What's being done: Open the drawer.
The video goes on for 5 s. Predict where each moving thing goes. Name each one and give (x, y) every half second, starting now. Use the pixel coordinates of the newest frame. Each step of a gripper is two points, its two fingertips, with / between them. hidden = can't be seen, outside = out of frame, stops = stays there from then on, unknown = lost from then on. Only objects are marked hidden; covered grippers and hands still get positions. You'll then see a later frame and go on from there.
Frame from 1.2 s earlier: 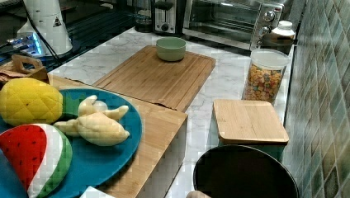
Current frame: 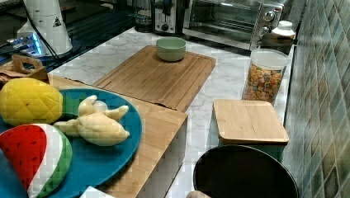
wooden drawer: (101, 130) (101, 130) (101, 130) (101, 130) (101, 130) (101, 130) (103, 128) (106, 123) (109, 118) (116, 109) (126, 97)
black robot gripper: outside (136, 47)/(159, 39) (131, 60)/(153, 52) (125, 76)/(145, 67) (125, 87)/(146, 78) (128, 96)/(150, 88) (130, 101)/(153, 93) (133, 100)/(155, 93) (135, 99)/(158, 92) (143, 92)/(163, 86) (153, 81)/(171, 77)

